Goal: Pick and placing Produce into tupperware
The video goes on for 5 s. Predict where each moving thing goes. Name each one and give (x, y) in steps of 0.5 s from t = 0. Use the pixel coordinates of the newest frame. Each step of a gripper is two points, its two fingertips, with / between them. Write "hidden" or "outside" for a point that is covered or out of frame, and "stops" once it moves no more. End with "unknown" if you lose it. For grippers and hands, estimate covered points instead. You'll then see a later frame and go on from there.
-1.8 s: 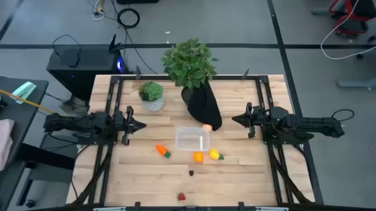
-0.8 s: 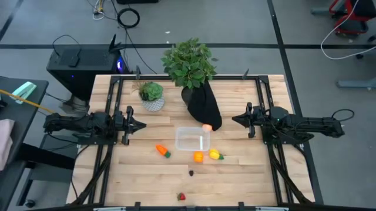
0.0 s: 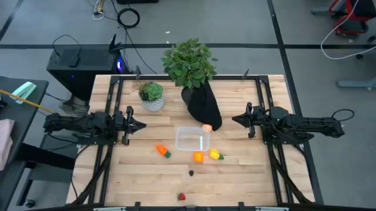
robot's left gripper: (146, 125)/(146, 126) (146, 125)/(146, 127) (146, 125)/(146, 126) (144, 117)/(144, 117) (129, 104)/(129, 104) (123, 94)/(123, 95) (133, 94)/(132, 96) (158, 117)/(157, 120) (162, 127)/(162, 130) (161, 145)/(159, 150) (160, 140)/(156, 152)
robot's right gripper: (232, 118)/(232, 118) (232, 118)/(232, 118) (232, 118)/(232, 118) (232, 118)/(232, 117) (243, 104)/(243, 104) (252, 84)/(252, 84) (234, 87)/(234, 87) (239, 120)/(238, 120) (242, 130)/(242, 130) (238, 131)/(238, 130) (235, 134)/(235, 132)

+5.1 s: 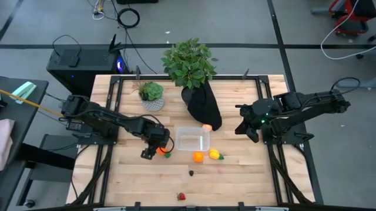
orange toy carrot: (163, 151) (163, 151) (163, 151) (163, 151) hidden hidden hidden (160, 152) (152, 152) stops
robot's left gripper: (160, 141)/(156, 153) (169, 143)/(163, 155) (167, 148)/(161, 159) (167, 147)/(161, 158) (167, 148)/(162, 156) (166, 149)/(163, 155) (166, 147)/(162, 154) (165, 143)/(161, 150) (161, 141)/(159, 146) (159, 145)/(158, 151) (156, 142)/(154, 149)

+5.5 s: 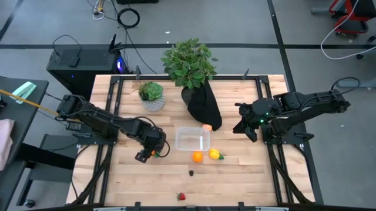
orange toy carrot: (153, 152) (153, 152) (154, 152) (154, 152) (154, 152) (154, 152) (156, 152) (156, 152) (157, 152) hidden (164, 152)
robot's left gripper: (157, 145)/(152, 155) (152, 145)/(148, 155) (155, 145)/(152, 156) (156, 146)/(154, 156) (157, 147)/(155, 156) (157, 148)/(154, 156) (156, 149)/(154, 157) (156, 150)/(154, 157) (156, 149)/(153, 156) (158, 148)/(155, 156) (166, 143)/(165, 149)

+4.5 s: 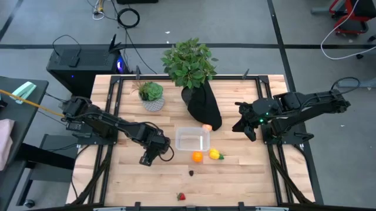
orange toy carrot: hidden (164, 152) (159, 152) (160, 151) (163, 150) (164, 150) (165, 151) (165, 153) (167, 154) (171, 156) (171, 159)
robot's left gripper: (158, 148)/(155, 156) (166, 143)/(165, 149) (163, 143)/(165, 149) (161, 142)/(167, 144) (162, 146)/(160, 154) (159, 146)/(159, 155) (163, 147)/(162, 157) (162, 152)/(161, 161) (163, 154)/(162, 160) (167, 155)/(167, 161) (166, 158)/(164, 164)

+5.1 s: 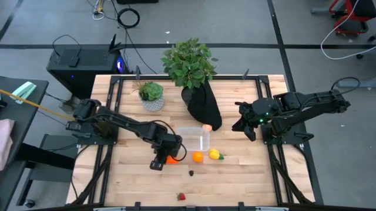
orange toy carrot: (171, 160) (185, 133) (188, 136) (190, 139) (189, 142) (188, 145) stops
robot's left gripper: (167, 158)/(165, 164) (183, 130)/(182, 137) (188, 133)/(188, 139) (188, 135)/(187, 143) (187, 135)/(187, 142) (178, 145)/(178, 151) (180, 146)/(180, 150) (166, 174)/(165, 178) (172, 180)/(169, 188) (179, 189)/(176, 195) (179, 192)/(175, 198)
robot's right gripper: (232, 130)/(232, 128) (232, 130)/(232, 128) (232, 130)/(232, 128) (232, 130)/(232, 128) (232, 130)/(232, 128) (234, 133)/(234, 131) (233, 133)/(233, 131) (230, 130)/(230, 128) (228, 131)/(229, 129) (229, 133)/(229, 131) (231, 138)/(231, 136)

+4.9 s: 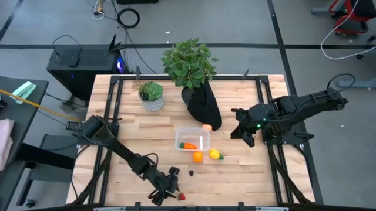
red toy strawberry: (181, 196) (181, 196) (181, 196) (181, 196) (181, 196) (181, 196) (181, 196) (182, 196) (186, 194) (190, 185) (198, 151)
robot's left gripper: (179, 192)/(176, 198) (178, 191)/(175, 197) (178, 191)/(175, 197) (180, 189)/(177, 195) (179, 191)/(176, 197) (179, 192)/(176, 197) (179, 193)/(177, 197) (178, 194)/(177, 197) (176, 194)/(176, 194) (186, 187)/(186, 187) (197, 145)/(197, 145)

